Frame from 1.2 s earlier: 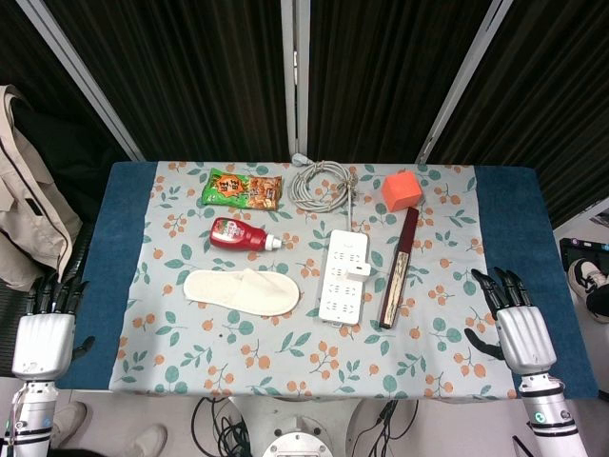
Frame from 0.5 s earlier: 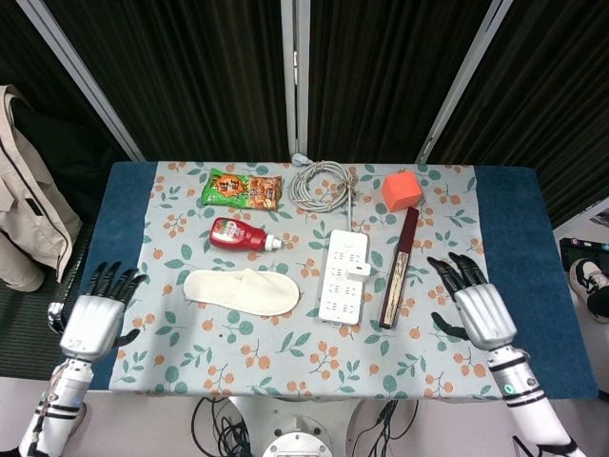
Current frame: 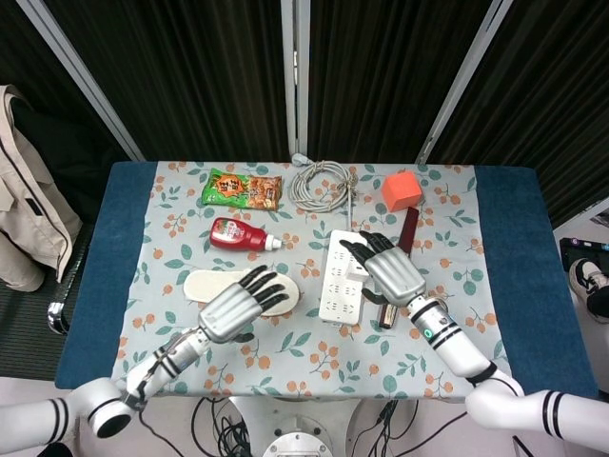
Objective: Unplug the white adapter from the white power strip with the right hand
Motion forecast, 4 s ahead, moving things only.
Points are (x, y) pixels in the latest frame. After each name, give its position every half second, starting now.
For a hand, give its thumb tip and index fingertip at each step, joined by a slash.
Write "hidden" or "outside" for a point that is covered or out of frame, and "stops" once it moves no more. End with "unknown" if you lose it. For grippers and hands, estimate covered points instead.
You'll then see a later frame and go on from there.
white plug adapter: (359, 271) hidden hidden hidden hidden (363, 272) (381, 268) (408, 264) hidden
left robot hand: (252, 336)/(288, 296) (292, 340)/(330, 305) (305, 341)/(342, 308) (309, 339)/(344, 308) (311, 337)/(344, 308) (310, 336)/(343, 308) (291, 326)/(323, 292) (242, 302)/(265, 254) (184, 282)/(189, 226)
right robot hand: (364, 290)/(341, 242) (355, 288)/(330, 245) (354, 289)/(332, 252) (353, 285)/(340, 263) (353, 281)/(346, 271) (356, 278)/(350, 268) (373, 273)/(367, 261) (399, 269)/(392, 249) (399, 254)/(392, 212)

